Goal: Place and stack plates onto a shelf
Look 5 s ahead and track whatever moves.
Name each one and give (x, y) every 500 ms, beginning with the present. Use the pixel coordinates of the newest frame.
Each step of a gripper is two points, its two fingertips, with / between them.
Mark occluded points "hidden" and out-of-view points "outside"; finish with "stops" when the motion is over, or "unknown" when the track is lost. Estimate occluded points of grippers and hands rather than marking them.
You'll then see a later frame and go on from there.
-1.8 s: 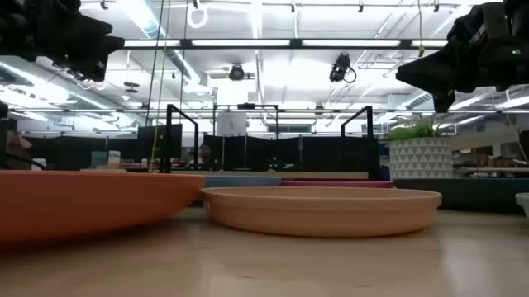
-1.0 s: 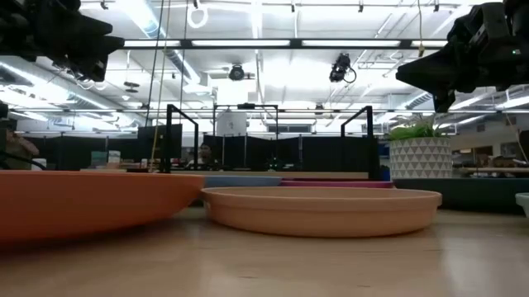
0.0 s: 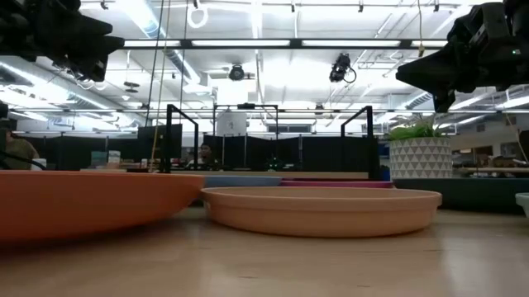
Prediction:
pink plate: (337, 192) (337, 192) (337, 192) (337, 192) (337, 192) (337, 192) (337, 192) (336, 192) (333, 190) (322, 173) (313, 149)
blue plate: (222, 191) (222, 191) (222, 191) (222, 191) (222, 191) (222, 191) (222, 191) (221, 191) (217, 191) (205, 191) (199, 191)
robot's left gripper: (123, 42)/(112, 30) (124, 36)/(113, 24) (125, 22)/(115, 9) (134, 31)/(129, 19) (131, 25)/(123, 13) (133, 36)/(126, 25) (139, 46)/(130, 32) stops
robot's right gripper: (396, 72)/(394, 77) (396, 72)/(394, 77) (396, 61)/(394, 67) (394, 41)/(390, 48) (369, 84)/(366, 87) (343, 133)/(336, 133) (342, 175)/(334, 170) (346, 193)/(341, 190) (346, 192)/(345, 191) (345, 165)/(344, 165) (335, 130)/(333, 131)

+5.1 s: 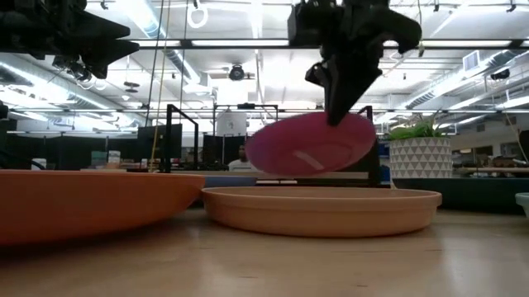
pink plate: (311, 144) (300, 131) (297, 132) (308, 151) (313, 160) stops
robot's left gripper: (139, 47)/(130, 33) (139, 47)/(130, 33) (139, 48)/(130, 35) (138, 50)/(130, 37) (138, 51)/(130, 37) (138, 51)/(130, 37) (138, 51)/(130, 37) (138, 51)/(130, 37) (139, 51)/(130, 37) (141, 53)/(133, 40) (144, 57)/(136, 44)
robot's right gripper: (333, 122)/(331, 123) (323, 102)/(322, 103) (299, 121)/(298, 121) (306, 145)/(306, 145) (311, 157)/(311, 157) (313, 162)/(313, 161) (312, 159)/(311, 157) (291, 142)/(286, 139) (272, 121)/(262, 117) (245, 148)/(234, 140) (232, 183)/(219, 172)

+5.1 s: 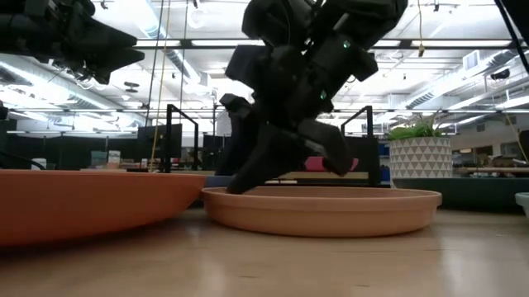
blue plate: (198, 191) (198, 191) (198, 190) (226, 169) (253, 149) (279, 134) (297, 141) (309, 147) (313, 157) stops
robot's left gripper: (144, 56)/(137, 43) (144, 55)/(137, 42) (144, 55)/(137, 42) (144, 55)/(137, 42) (145, 52)/(138, 38) (145, 52)/(138, 38) (145, 53)/(138, 39) (145, 53)/(138, 39) (145, 53)/(138, 39) (148, 73)/(137, 58) (161, 82)/(153, 69)
robot's right gripper: (232, 191)/(219, 179) (228, 176)/(219, 169) (233, 182)/(230, 179) (248, 158)/(247, 157) (270, 104)/(269, 103) (285, 127)/(285, 126) (292, 133)/(293, 133) (301, 138)/(301, 138) (300, 137)/(301, 137) (285, 125)/(285, 126) (324, 144)/(324, 146)

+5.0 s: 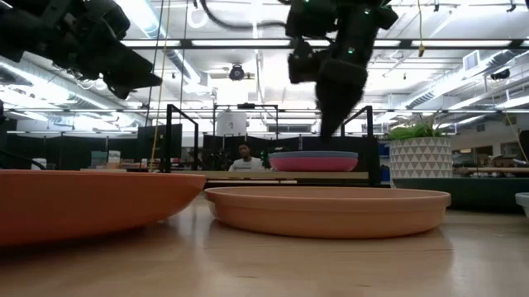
dark green plate: (478, 196) (478, 196) (478, 196) (478, 196) (442, 192) (374, 167) (317, 142) (308, 140) (301, 139) (307, 144) (311, 150)
robot's right gripper: (324, 144)/(324, 146) (368, 152)/(369, 154) (409, 162)/(410, 161) (436, 188)/(435, 187) (442, 192)/(442, 192) (400, 157)/(398, 157) (331, 120)/(329, 120) (314, 129)/(313, 128) (315, 138)/(314, 137) (317, 143)/(317, 142) (316, 148)/(315, 147)

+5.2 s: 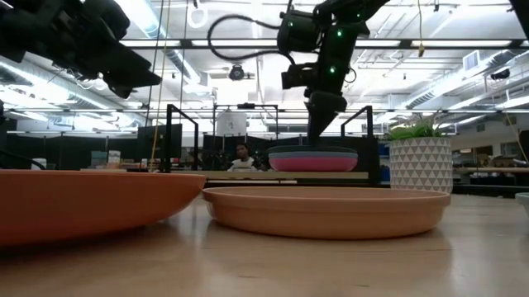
beige saucer: hidden hidden hidden hidden (107, 180) (150, 152) (207, 119) (228, 124) (217, 155) (226, 159) (226, 166)
robot's left gripper: (160, 80)/(150, 66) (148, 126)/(142, 115) (120, 178)/(122, 175) (118, 195)/(121, 196) (117, 197)/(117, 196) (155, 116)/(155, 115) (207, 92)/(206, 92) (231, 117)/(231, 117) (227, 151)/(227, 151) (233, 156)/(233, 157) (233, 142)/(234, 143)
robot's right gripper: (310, 141)/(310, 139) (283, 133)/(282, 132) (282, 143)/(281, 141) (284, 143)/(282, 141) (284, 143)/(282, 141) (302, 151)/(299, 148) (315, 140)/(311, 137) (333, 124)/(331, 122) (343, 115)/(341, 114) stops

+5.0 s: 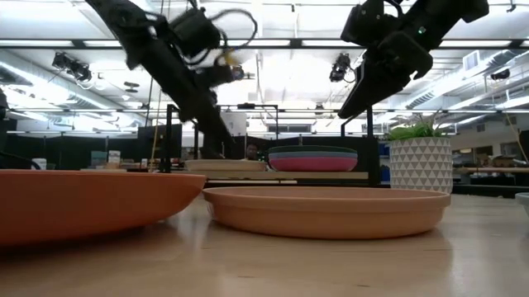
terracotta saucer: (326, 212) (326, 212) (326, 212) (326, 212) (326, 212) (326, 212) (320, 211) (303, 178) (276, 123) (247, 115) (226, 141)
robot's left gripper: (233, 142)/(234, 143) (192, 138)/(185, 129) (186, 138)/(186, 130) (243, 139)/(245, 131) (271, 127)/(260, 115) (272, 185)/(256, 181) (270, 208)/(258, 211) (254, 206)/(253, 206) (262, 68)/(262, 68) (248, 107)/(248, 107) (231, 139)/(232, 139)
robot's right gripper: (343, 117)/(341, 117) (332, 108)/(329, 108) (317, 87)/(314, 87) (313, 99)/(312, 98) (350, 106)/(350, 102) (369, 86)/(368, 85) (369, 88)/(367, 87) (368, 87)/(367, 85) (368, 86)/(366, 85) (373, 83)/(371, 82) (374, 83)/(372, 82)

